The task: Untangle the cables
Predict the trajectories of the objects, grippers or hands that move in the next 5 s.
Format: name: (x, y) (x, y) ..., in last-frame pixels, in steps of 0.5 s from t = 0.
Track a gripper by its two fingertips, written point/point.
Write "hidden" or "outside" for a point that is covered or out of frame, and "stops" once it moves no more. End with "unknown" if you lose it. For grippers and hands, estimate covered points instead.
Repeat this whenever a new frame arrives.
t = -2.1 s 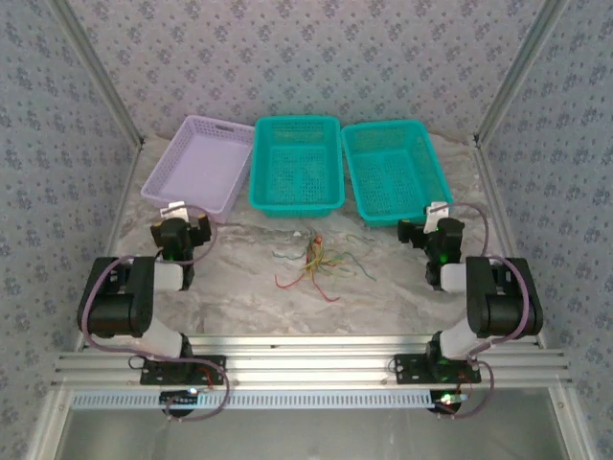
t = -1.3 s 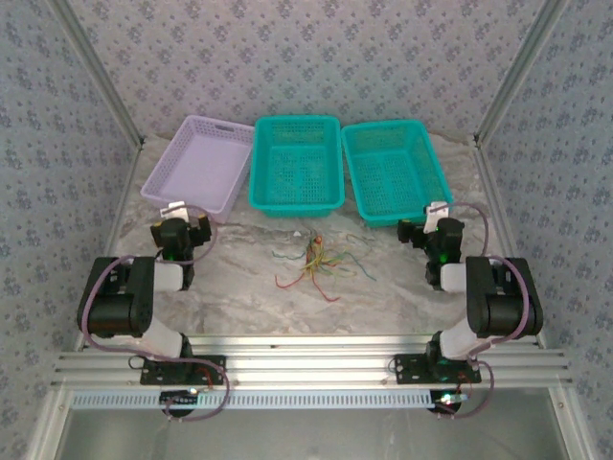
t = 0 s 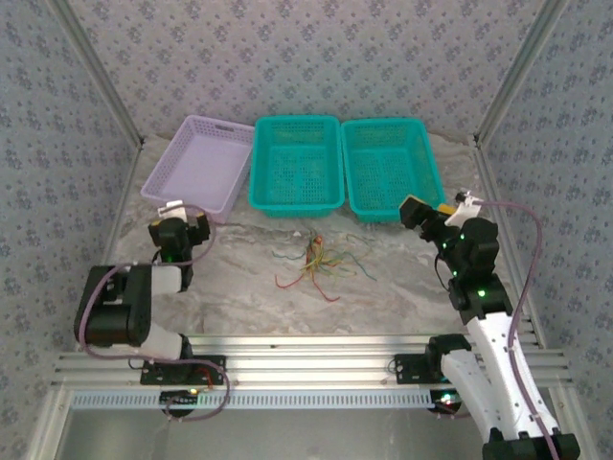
robot's left gripper: (163, 222)/(196, 215) (161, 203)/(197, 195) (159, 205)/(192, 189) (179, 221)/(214, 211) (195, 222)/(231, 217) (203, 224)/(239, 222) (207, 224)/(243, 223) (208, 224)/(244, 224) (209, 224)/(245, 224) (232, 228)/(266, 231) (262, 239)/(293, 245)
robot's right gripper: (409, 198)/(438, 207) (397, 204)/(424, 213) (364, 221)/(395, 221) (333, 241)/(362, 234) (319, 252)/(334, 247) (341, 247)/(353, 246) (343, 254)/(353, 255) (335, 250)/(344, 252) (336, 247)/(338, 247) (327, 238)/(328, 238) (323, 225)/(324, 225)

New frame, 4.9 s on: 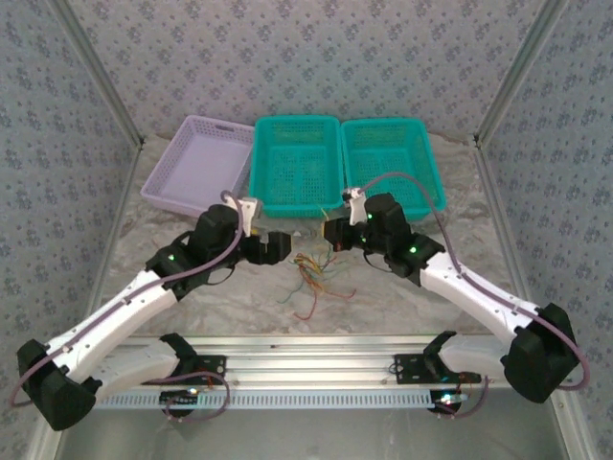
bundle of red, green and orange cables: (314, 277) (314, 272) (315, 267) (316, 263) (318, 259) (316, 258) (314, 257) (315, 253) (309, 254) (290, 256) (271, 257)
twisted yellow and green cable: (319, 252) (318, 245) (323, 240) (325, 234) (327, 228) (325, 227) (323, 227) (333, 221) (357, 221) (382, 230) (406, 239)
long yellow cable: (318, 267) (319, 263) (321, 257) (322, 252) (324, 248) (323, 247) (322, 246) (328, 242) (342, 240) (363, 244) (385, 248)
robot's left gripper: (257, 234)/(288, 239) (275, 255)/(305, 263) (265, 247)/(288, 247) (277, 268)/(300, 274) (270, 266)/(295, 271) (281, 270)/(296, 273) (288, 273)/(292, 274) (279, 272)/(280, 272) (259, 274)/(260, 274) (233, 275)/(235, 275) (228, 274)/(229, 274)
robot's right gripper: (322, 227)/(323, 227) (322, 223)/(322, 223) (329, 215)/(329, 215) (340, 196)/(340, 196) (339, 198)/(340, 197) (334, 201)/(334, 201) (330, 202)/(330, 202) (357, 193)/(357, 193) (401, 197)/(401, 197) (444, 206)/(445, 206) (471, 219)/(471, 219)

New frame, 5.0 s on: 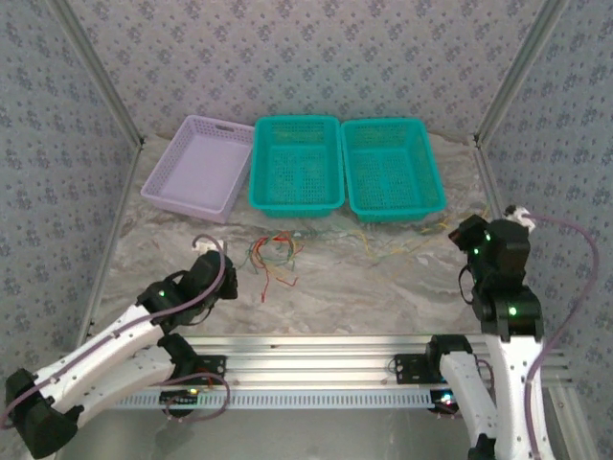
twisted yellow and green cable: (406, 239) (436, 229) (468, 213) (457, 200) (388, 202) (362, 219) (344, 237) (339, 258) (333, 265) (329, 270) (323, 273)
long yellow cable: (385, 248) (412, 246) (436, 238) (430, 232) (370, 226) (352, 241) (330, 263) (332, 298) (329, 300) (329, 302) (325, 305)
robot's left gripper: (228, 274)/(229, 274) (228, 274)/(229, 274) (224, 278)/(225, 278) (223, 279)/(225, 279) (220, 269)/(254, 268) (255, 257)/(287, 260) (263, 240)/(294, 245) (283, 228)/(309, 234) (305, 220)/(326, 226) (296, 206)/(313, 216) (301, 204)/(314, 207)
robot's right gripper: (472, 219)/(472, 219) (478, 219)/(478, 220) (524, 206)/(524, 206) (514, 168)/(514, 168) (432, 168)/(432, 168) (393, 179)/(393, 179) (366, 194)/(366, 194) (346, 217)/(346, 217) (336, 224)/(336, 223) (330, 229)/(330, 229) (320, 236)/(320, 236)

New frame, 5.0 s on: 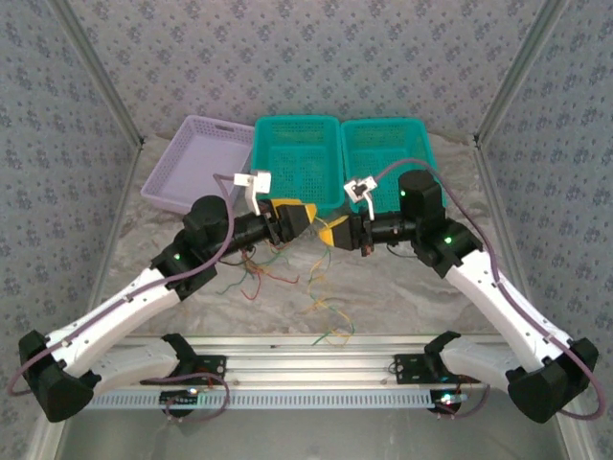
twisted yellow and green cable: (323, 273) (317, 267) (311, 259) (309, 271) (309, 276) (309, 276) (309, 276) (313, 242) (325, 221) (328, 217) (332, 201)
long yellow cable: (325, 305) (319, 302) (312, 289) (308, 288) (309, 290) (309, 290) (309, 290) (311, 270) (320, 276) (353, 293) (368, 292)
robot's left gripper: (301, 204)/(314, 207) (301, 202)/(314, 204) (308, 199)/(312, 200) (304, 194)/(304, 194) (294, 198)/(294, 198) (265, 231)/(286, 232) (258, 239)/(282, 240) (263, 246)/(288, 249) (269, 245)/(296, 249) (290, 243)/(315, 247) (309, 256)/(329, 264)
robot's right gripper: (320, 236)/(321, 235) (317, 234)/(317, 234) (311, 215)/(311, 215) (314, 223)/(318, 219) (326, 229)/(338, 224) (315, 258)/(332, 254) (310, 254)/(318, 251) (318, 214)/(318, 214) (333, 178)/(333, 178) (339, 171)/(339, 171) (349, 153)/(349, 153)

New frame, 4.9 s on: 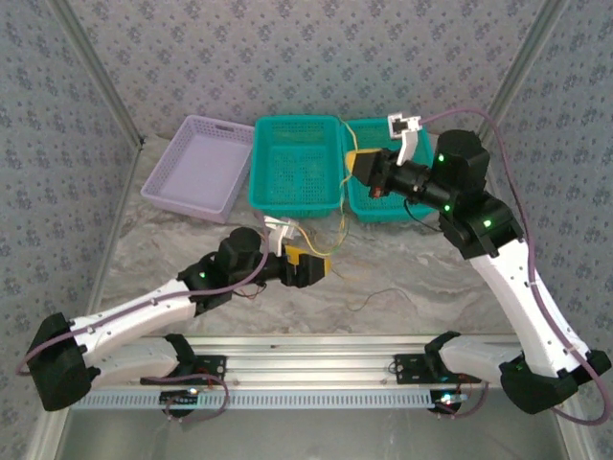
twisted yellow and green cable: (332, 200) (329, 203) (326, 206) (328, 206) (352, 191) (375, 176) (408, 169) (381, 158) (312, 153) (302, 189) (301, 190)
long yellow cable: (368, 292) (366, 292) (365, 291) (360, 290) (342, 287) (324, 284) (305, 281) (282, 271) (271, 264) (270, 251) (276, 202)
robot's left gripper: (309, 255)/(329, 263) (299, 249)/(322, 253) (302, 242)/(317, 238) (305, 255)/(318, 248) (317, 256)/(318, 255) (282, 245)/(282, 245) (253, 245)/(253, 244) (243, 241)/(243, 241) (238, 222)/(238, 222) (243, 204)/(243, 204) (250, 141)/(251, 141)
robot's right gripper: (348, 157)/(348, 157) (342, 156)/(342, 156) (335, 160)/(336, 160) (333, 163)/(333, 163) (329, 167)/(330, 167) (405, 132)/(405, 132) (456, 121)/(457, 121) (407, 107)/(407, 107) (327, 105)/(327, 105) (308, 151)/(308, 151) (303, 154)/(322, 154)

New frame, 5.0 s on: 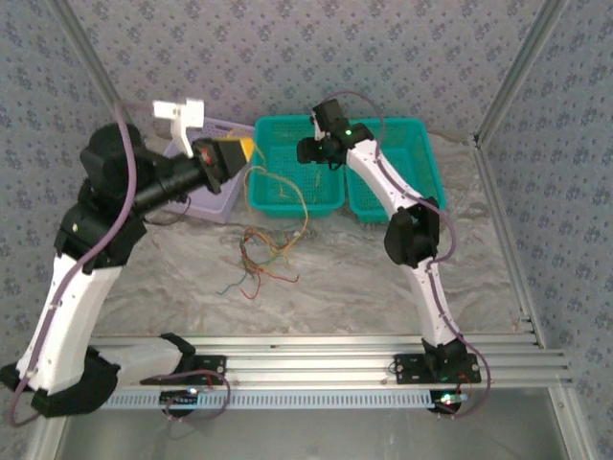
long yellow cable: (276, 202) (281, 133) (287, 117) (289, 105) (291, 119) (295, 147) (298, 169) (300, 183) stops
robot's left gripper: (250, 143)/(251, 143) (249, 51)/(250, 51) (279, 27)/(280, 27) outside outside (312, 70)/(313, 70) (305, 127)/(306, 127) (290, 136)/(315, 136) (254, 85)/(290, 84) (207, 160)/(245, 156) (193, 181)/(231, 176)
robot's right gripper: (303, 155)/(322, 154) (350, 108)/(383, 111) (369, 169)/(407, 165) (361, 198)/(399, 189) (354, 201)/(392, 190) (354, 208)/(392, 196) (353, 214)/(390, 202) (331, 227)/(365, 216) (279, 205)/(307, 204) (244, 206)/(268, 209) (241, 214)/(266, 215)

